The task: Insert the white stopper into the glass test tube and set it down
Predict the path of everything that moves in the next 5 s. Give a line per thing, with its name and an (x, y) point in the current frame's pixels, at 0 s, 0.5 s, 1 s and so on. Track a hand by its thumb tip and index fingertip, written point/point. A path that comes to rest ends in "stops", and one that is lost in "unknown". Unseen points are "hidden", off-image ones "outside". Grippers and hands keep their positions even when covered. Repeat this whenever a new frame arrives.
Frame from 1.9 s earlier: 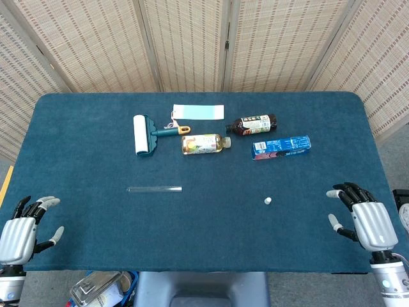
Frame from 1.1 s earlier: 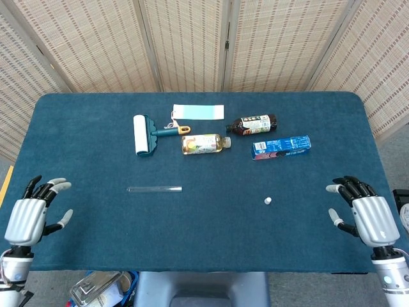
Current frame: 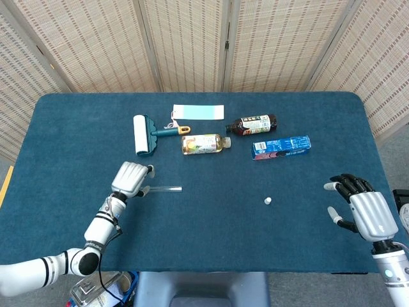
glass test tube: (155, 189) (155, 189) (155, 189) (154, 190) (154, 190) (152, 189) (146, 190) (139, 196) (139, 200) stops
left hand: (148, 187)/(152, 176) (154, 192)/(157, 182) (157, 194)/(160, 184) (156, 194)/(159, 186) (155, 194)/(157, 187) (154, 192)/(156, 185) (148, 193)/(150, 186) (141, 200)/(143, 192) (142, 203)/(144, 196) (142, 206)/(144, 198) (142, 207)/(144, 200)
right hand: (329, 208)/(325, 186) (330, 208)/(325, 186) (333, 209)/(328, 187) (334, 208)/(330, 187) (335, 208)/(331, 187) (334, 207)/(330, 186) (326, 201)/(315, 187) (312, 204)/(299, 194) (300, 211)/(287, 202) (287, 206)/(275, 200) (272, 203)/(259, 196)

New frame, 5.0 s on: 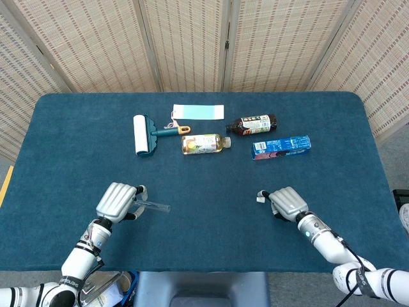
glass test tube: (140, 203) (140, 205) (140, 206) (139, 206) (138, 204) (138, 205) (138, 206) (138, 208) stops
right hand: (272, 203)/(259, 196) (280, 207)/(267, 198) (277, 207)/(265, 201) (269, 205)/(257, 199) (275, 197)/(261, 187) (286, 187)/(270, 171) (279, 203)/(265, 165) (271, 205)/(261, 180) (266, 204)/(259, 188) (260, 204)/(254, 191) (258, 203)/(252, 192)

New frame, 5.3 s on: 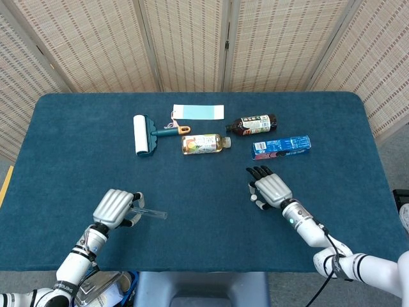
glass test tube: (137, 210) (136, 210) (135, 209) (137, 200) (150, 186) (163, 187) (168, 190) stops
small white stopper: (254, 198) (254, 198) (254, 196) (249, 187) (230, 170) (209, 173) (203, 180) (197, 183) (197, 184) (196, 184) (193, 184)
left hand: (139, 214)/(141, 207) (139, 214)/(141, 207) (139, 213)/(140, 205) (141, 204)/(143, 196) (155, 191)/(157, 182) (169, 192)/(170, 183) (174, 193)/(175, 185) stops
right hand: (257, 201)/(252, 193) (256, 201)/(252, 193) (255, 199)/(252, 192) (251, 191)/(248, 183) (233, 174)/(229, 166) (212, 178)/(208, 169) (206, 184)/(202, 175) (201, 187)/(197, 177) (201, 187)/(197, 178) (199, 187)/(194, 178) (197, 188)/(193, 179)

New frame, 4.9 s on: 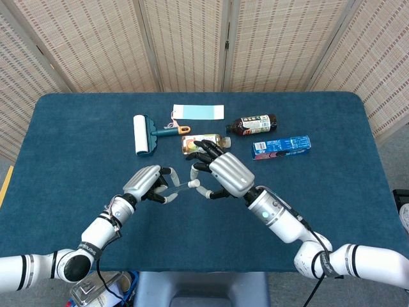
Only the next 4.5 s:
glass test tube: (167, 191) (166, 189) (167, 188) (165, 187) (171, 192) (181, 193) stops
small white stopper: (194, 184) (193, 185) (196, 187) (194, 188) (199, 197) (208, 199) stops
left hand: (176, 194)/(178, 185) (174, 193)/(175, 184) (174, 193)/(174, 185) (167, 191)/(168, 183) (172, 195)/(174, 188) (183, 196)/(185, 189) (177, 196)/(180, 186) (154, 192)/(158, 180) (84, 191)/(85, 174) (52, 209)/(50, 185)
right hand: (197, 187)/(193, 178) (197, 189)/(192, 180) (199, 192)/(194, 182) (208, 196)/(193, 168) (234, 189)/(222, 158) (244, 184)/(235, 153) (254, 181)/(250, 149) (272, 181)/(273, 150) (308, 192)/(304, 170) (328, 210)/(325, 185)

